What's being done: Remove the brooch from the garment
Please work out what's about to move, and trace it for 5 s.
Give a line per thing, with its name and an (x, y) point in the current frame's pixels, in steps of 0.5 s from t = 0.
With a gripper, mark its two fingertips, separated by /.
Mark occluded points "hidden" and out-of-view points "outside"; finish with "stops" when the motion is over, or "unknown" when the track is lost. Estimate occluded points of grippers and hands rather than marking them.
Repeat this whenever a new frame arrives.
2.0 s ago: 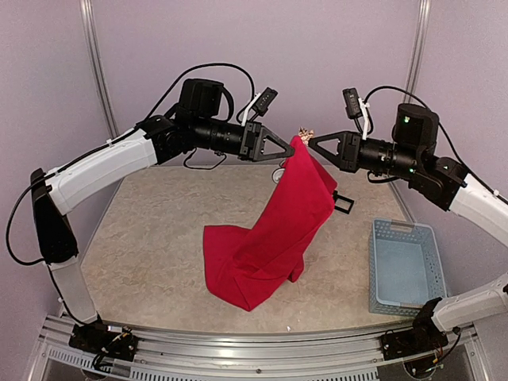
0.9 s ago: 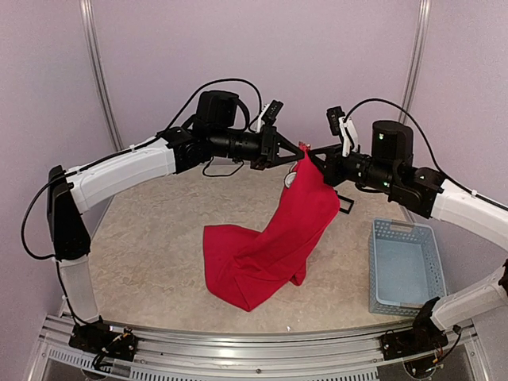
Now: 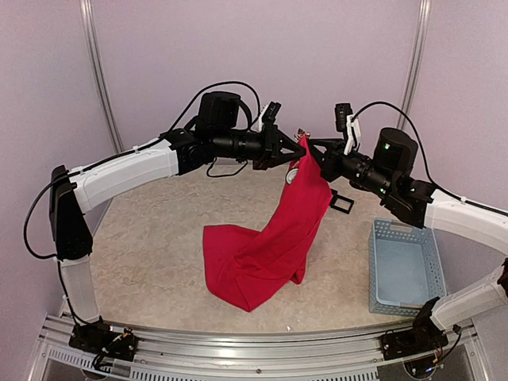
red garment: (271, 239) (270, 234) (269, 230) (269, 230) (270, 230) (269, 236) (268, 247) (268, 256) stops
ornate gold brooch: (302, 136) (302, 129) (301, 123) (300, 123) (301, 124) (298, 136) (293, 162) (305, 192) (307, 198) (309, 203) (308, 204)
robot's left gripper: (304, 154)/(305, 153) (280, 165)/(294, 154) (281, 140)/(291, 132) (292, 134)/(296, 131) (296, 133)/(296, 132) (293, 148)/(294, 148) (284, 170)/(285, 170) (299, 205)/(299, 205) (301, 205)/(301, 205) stops
robot's right gripper: (305, 143)/(306, 143) (305, 137)/(305, 137) (305, 131)/(305, 131) (305, 131)/(305, 131) (305, 131)/(305, 131) (316, 134)/(318, 135) (326, 161)/(337, 157) (315, 200)/(316, 196) (310, 205)/(310, 203) stops

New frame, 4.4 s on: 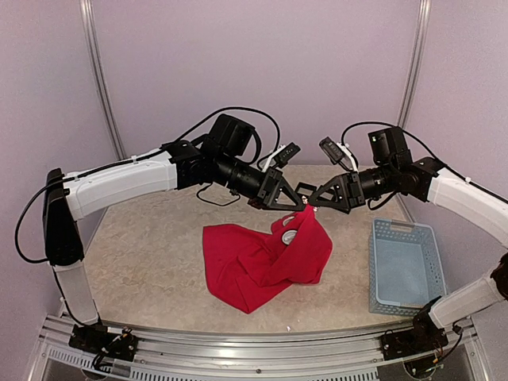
ornate gold brooch: (309, 203) (308, 204) (308, 204) (308, 207) (308, 211) (310, 212) (310, 212) (310, 213) (308, 215) (305, 220) (305, 226)
robot's left gripper: (303, 208)/(303, 208) (303, 209)/(303, 209) (301, 208)/(301, 208) (301, 209)/(301, 209) (301, 213)/(301, 213) (301, 215)/(301, 215) (303, 217)/(303, 217) (304, 218)/(305, 218) (301, 220)/(302, 220) (300, 224)/(300, 224) (298, 228)/(299, 228)
robot's right gripper: (309, 202)/(309, 201) (309, 201)/(309, 201) (308, 201)/(308, 201) (307, 203)/(308, 202) (308, 209)/(309, 206) (316, 199)/(316, 196) (315, 216)/(315, 215) (313, 213)/(313, 213) (310, 216)/(310, 216) (306, 222)/(307, 221) (303, 226)/(304, 225)

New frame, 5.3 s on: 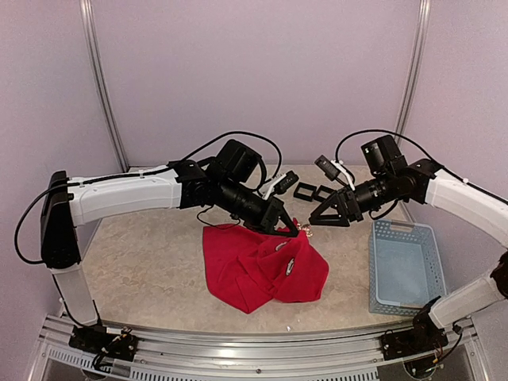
ornate gold brooch: (304, 229) (304, 229) (304, 227) (304, 226) (306, 227) (306, 228) (308, 226) (317, 213) (317, 213) (317, 213) (320, 221)
robot's left gripper: (296, 234)/(297, 234) (296, 235)/(297, 235) (298, 232)/(298, 232) (298, 231)/(298, 231) (298, 231)/(298, 231) (298, 232)/(299, 232) (295, 231)/(301, 232) (286, 225)/(309, 230) (298, 222)/(308, 226) (304, 225)/(307, 226) (306, 224)/(306, 224)
robot's right gripper: (310, 221)/(312, 217) (311, 224)/(313, 220) (308, 229)/(309, 228) (307, 228)/(308, 227) (307, 222)/(308, 221) (308, 224)/(308, 223) (309, 222)/(309, 222) (318, 208)/(319, 208) (319, 208)/(319, 208) (319, 209)/(320, 208) (321, 215)/(322, 214)

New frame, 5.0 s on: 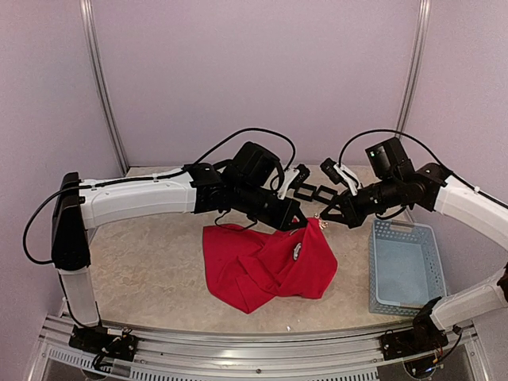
red garment: (268, 264) (266, 264) (258, 264) stops
ornate gold brooch: (321, 221) (319, 232) (311, 221) (309, 212) (307, 203) (305, 196) (302, 195) (301, 194) (301, 192) stops
robot's left gripper: (305, 224)/(306, 225) (289, 229)/(290, 229) (231, 231)/(253, 232) (258, 181)/(283, 176) (293, 205)/(305, 203) (302, 202)/(302, 202) (296, 205)/(297, 205) (297, 201)/(297, 201) (298, 200)/(298, 200) (300, 201)/(301, 201) (301, 202)/(302, 202)
robot's right gripper: (322, 216)/(322, 216) (322, 227)/(322, 226) (315, 214)/(316, 214) (312, 187)/(312, 187) (309, 188)/(309, 188) (309, 190)/(309, 190) (311, 193)/(309, 193) (308, 203)/(307, 201) stops

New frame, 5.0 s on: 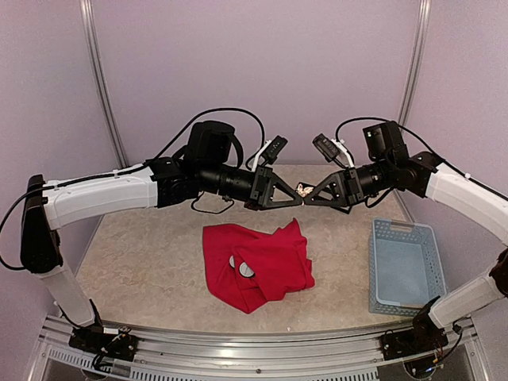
ornate gold brooch: (305, 192) (303, 196) (302, 198) (303, 200) (306, 206) (305, 205) (304, 201) (311, 186) (334, 192) hidden hidden
robot's left gripper: (301, 202)/(302, 202) (300, 205)/(300, 205) (297, 210)/(297, 210) (300, 211)/(300, 211) (301, 213)/(301, 213) (301, 211)/(301, 211) (299, 210)/(301, 209) (264, 201)/(288, 197) (230, 184)/(258, 175) (197, 192)/(226, 181) (179, 199)/(207, 188)
robot's right gripper: (305, 201)/(304, 201) (303, 205)/(302, 205) (301, 210)/(301, 210) (307, 195)/(306, 195) (312, 196)/(309, 196) (310, 200)/(310, 199) (310, 199)/(310, 199) (321, 180)/(321, 180) (340, 188)/(340, 187) (346, 187)/(347, 187) (345, 187)/(345, 187)

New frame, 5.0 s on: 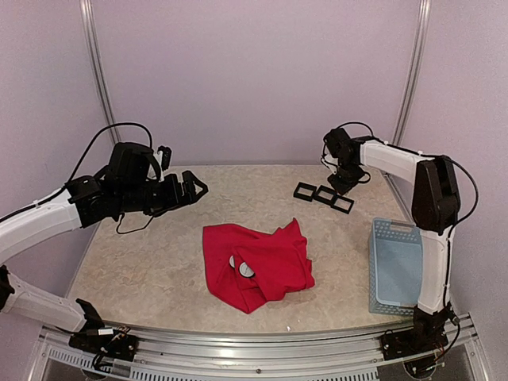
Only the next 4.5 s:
robot's left gripper: (179, 200)/(206, 188) (176, 205)/(202, 194) (174, 206)/(201, 194) (176, 206)/(202, 195) (177, 206)/(203, 194) (179, 204)/(204, 192) (180, 202)/(204, 187) (214, 208)/(238, 191) (229, 225)/(254, 207) (223, 236)/(248, 219)
robot's right gripper: (345, 188)/(345, 187) (347, 196)/(348, 196) (348, 194)/(349, 193) (348, 198)/(349, 197) (347, 201)/(349, 199) (341, 205)/(349, 198) (335, 191)/(348, 184) (310, 209)/(321, 204) (301, 261)/(309, 255) (295, 255)/(296, 254)

